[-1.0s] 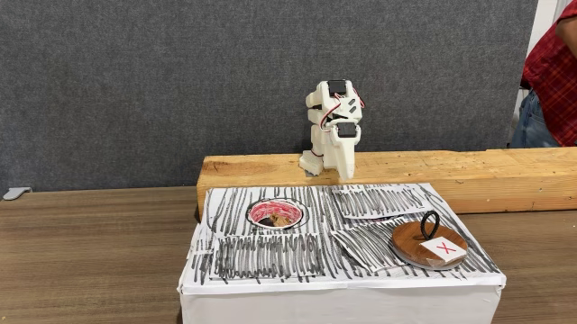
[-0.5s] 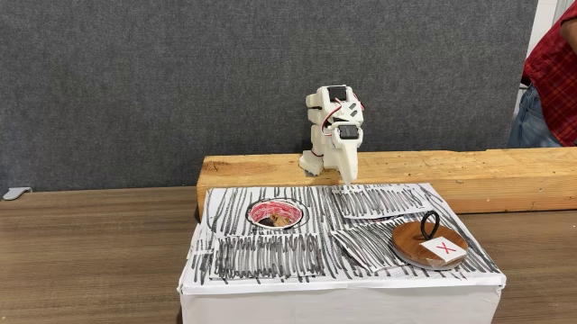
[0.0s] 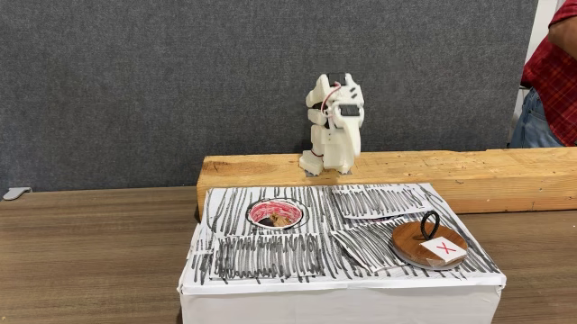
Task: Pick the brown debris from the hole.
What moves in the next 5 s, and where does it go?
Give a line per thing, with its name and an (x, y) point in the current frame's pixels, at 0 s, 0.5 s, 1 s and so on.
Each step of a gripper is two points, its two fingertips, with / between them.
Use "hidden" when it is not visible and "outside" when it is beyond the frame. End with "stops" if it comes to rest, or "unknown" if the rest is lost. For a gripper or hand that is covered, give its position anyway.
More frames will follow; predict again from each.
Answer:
white robot gripper: (356, 156)/(352, 159) (365, 123)/(358, 133) (313, 140)/(316, 140) (274, 150)/(284, 148) (278, 186)/(288, 175) (278, 201)/(288, 186) (276, 204)/(288, 187) (272, 205)/(286, 187) (262, 208)/(278, 189) (268, 219)/(282, 201) (271, 225)/(284, 207)

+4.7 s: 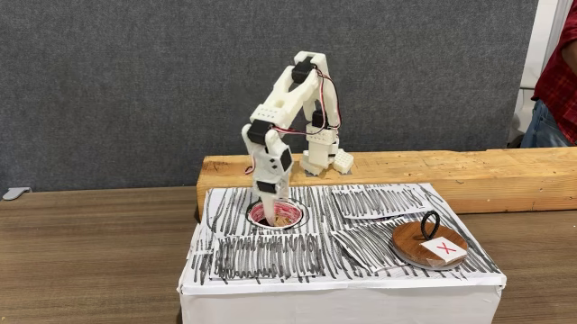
brown debris: (279, 221) (280, 221) (275, 226) (270, 230) (269, 230) (268, 228) (267, 225) (267, 223) (296, 220) (329, 214) (339, 211)
white robot gripper: (270, 224)/(284, 205) (273, 226)/(283, 208) (264, 231)/(275, 213) (260, 236)/(270, 220) (266, 236)/(273, 227) (267, 232)/(272, 226) (266, 225)/(270, 220) (264, 219)/(268, 215) (296, 193)/(298, 188) (344, 174)/(343, 169) (362, 171)/(359, 167)

